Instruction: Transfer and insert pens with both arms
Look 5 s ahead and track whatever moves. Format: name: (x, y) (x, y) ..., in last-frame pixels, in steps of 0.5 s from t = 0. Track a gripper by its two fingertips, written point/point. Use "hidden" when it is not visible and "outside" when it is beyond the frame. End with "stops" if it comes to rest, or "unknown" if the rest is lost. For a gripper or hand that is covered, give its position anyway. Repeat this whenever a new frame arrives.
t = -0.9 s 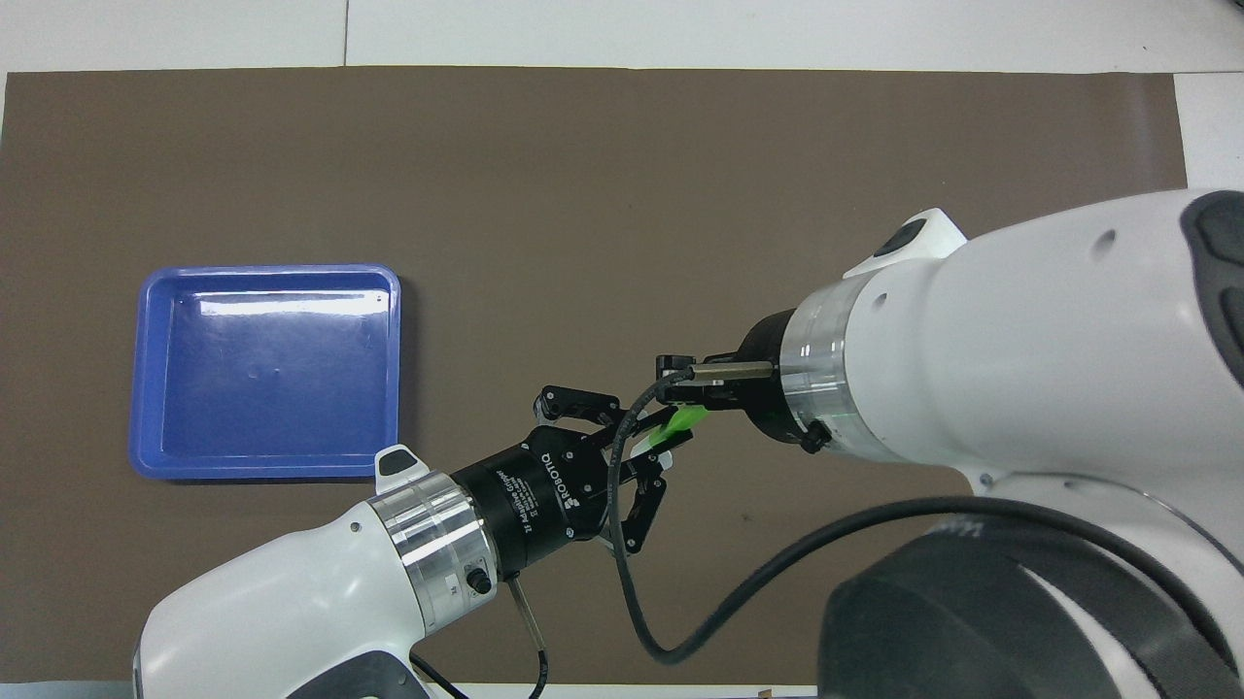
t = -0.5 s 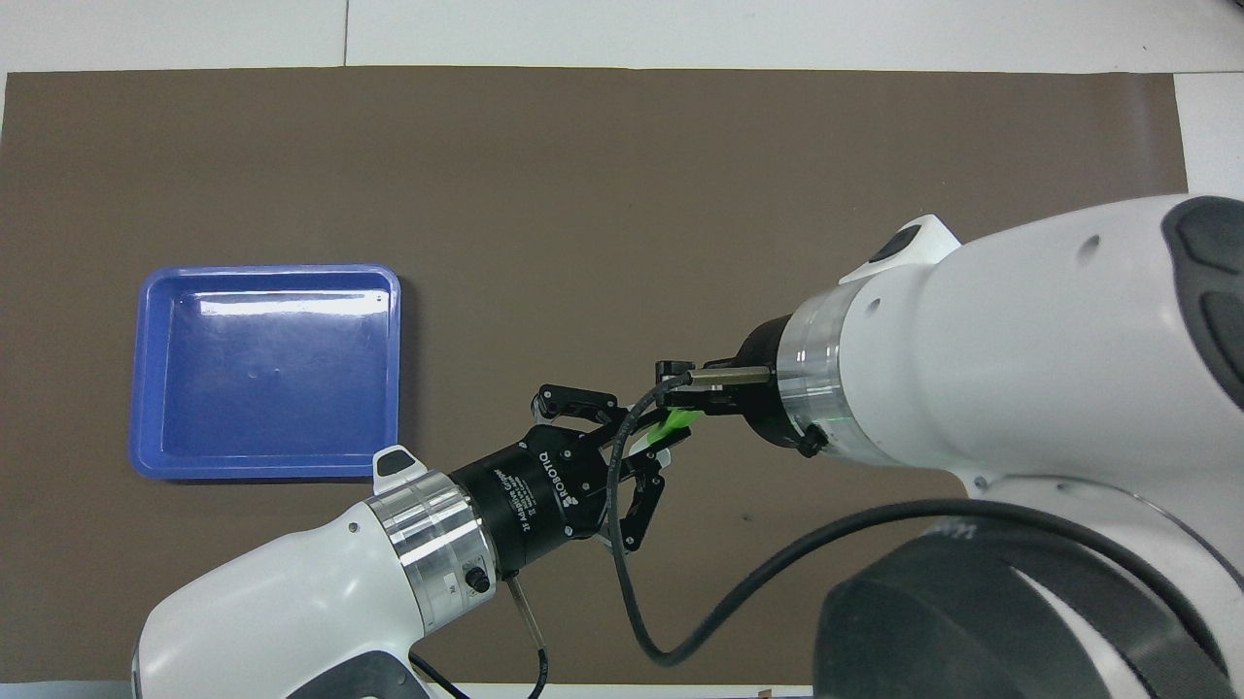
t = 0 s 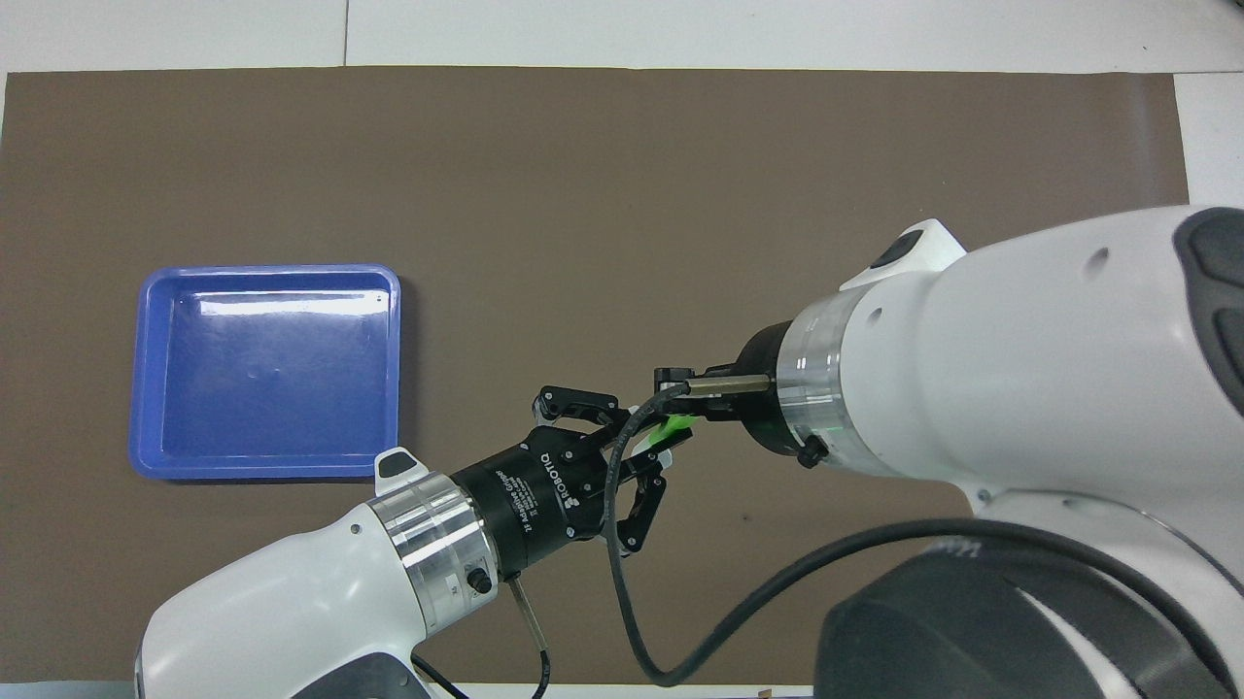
green pen: (669, 429) (669, 431) (777, 376) (893, 328) (965, 310) (986, 318) (976, 327) (968, 328) stops
robot's left gripper: (674, 412)/(685, 430) (676, 414)/(687, 431) (643, 383)/(697, 468) (611, 368)/(669, 459) (540, 336)/(583, 425) (457, 332)/(472, 423) (402, 313)/(404, 404) (311, 331)/(270, 408) (241, 325)/(163, 384) (186, 384)/(82, 393) (219, 366)/(115, 366)
robot's right gripper: (712, 401)/(682, 400) (706, 402)/(685, 402) (839, 331)/(820, 334) (965, 292)/(947, 297) (1020, 290)/(1003, 296) (1008, 312)/(993, 317) (988, 313)/(974, 318) (975, 314)/(961, 319) (968, 318)/(954, 322) (969, 318)/(948, 325) (1001, 310)/(931, 333)

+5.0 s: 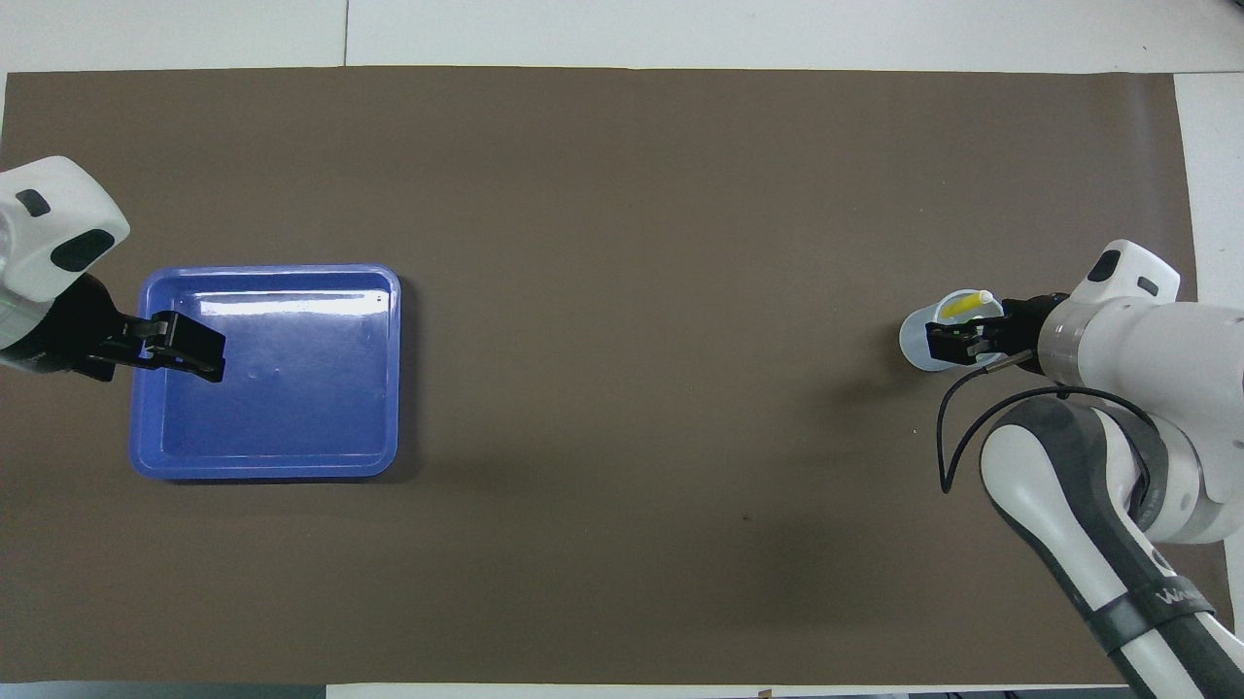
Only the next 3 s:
robot's left gripper: (219, 362)/(116, 362) (221, 303)/(117, 302) (230, 331)/(129, 330) (225, 340)/(120, 338) (216, 344)/(109, 342) stops
robot's right gripper: (1001, 309)/(931, 332) (1032, 295)/(959, 318) (1173, 290)/(1074, 299) (1233, 296)/(1122, 297) (1232, 305)/(1121, 304) stops

